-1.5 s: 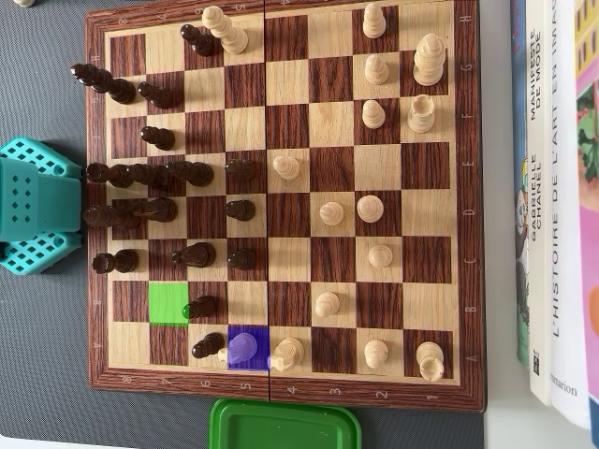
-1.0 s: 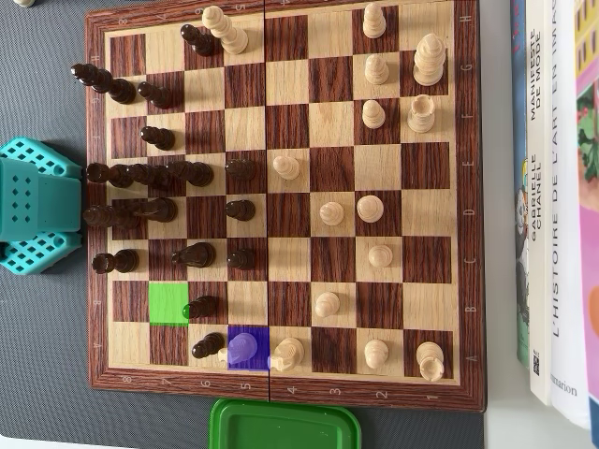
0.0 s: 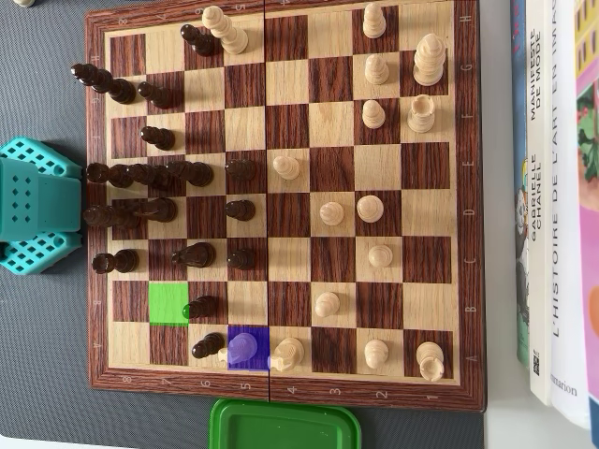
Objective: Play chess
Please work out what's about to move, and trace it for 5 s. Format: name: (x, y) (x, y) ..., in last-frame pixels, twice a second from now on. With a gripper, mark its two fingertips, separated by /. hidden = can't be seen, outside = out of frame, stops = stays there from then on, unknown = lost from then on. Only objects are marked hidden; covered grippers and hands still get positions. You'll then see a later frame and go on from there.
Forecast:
gripper: outside outside outside outside outside outside outside outside (76, 200)/(67, 245) (125, 284)/(120, 316) (165, 291)/(165, 319)

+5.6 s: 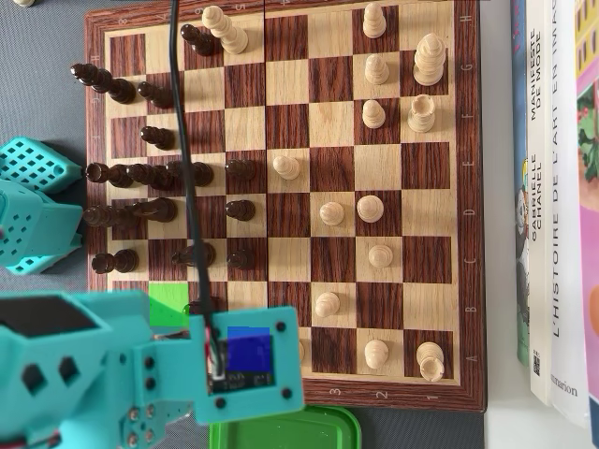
gripper: (199, 334)/(200, 362) (215, 333)/(216, 359) (233, 341)/(235, 367) (232, 340)/(234, 364) (233, 339)/(235, 363) (237, 341)/(239, 365) (236, 343)/(237, 345) (236, 343)/(236, 343) (229, 346)/(229, 346) (216, 346)/(216, 346) (193, 334)/(193, 334)

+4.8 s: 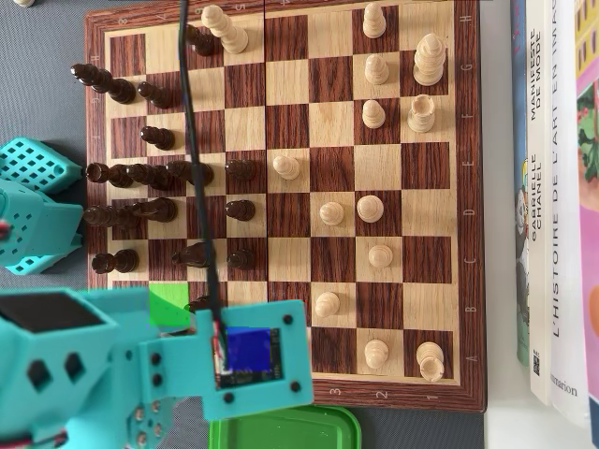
gripper: (204, 335)/(204, 335) (176, 329)/(176, 330) (137, 308)/(137, 308) (102, 286)/(102, 286) (122, 287)/(122, 288) (140, 291)/(140, 292) (142, 295)/(142, 296) (141, 297)/(141, 297) (148, 297)/(148, 297) (155, 300)/(155, 301) (155, 296)/(155, 296)

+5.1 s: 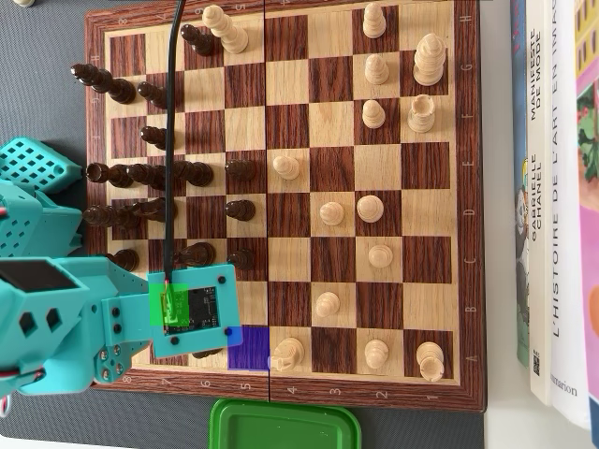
gripper: (155, 296)/(155, 296) (155, 291)/(156, 301) (156, 291)/(157, 302) (159, 285)/(161, 305) (155, 285)/(158, 307) (152, 299)/(154, 322) (119, 319)/(119, 320) (124, 251)/(124, 251) (195, 173)/(195, 173) (181, 81)/(181, 82) outside

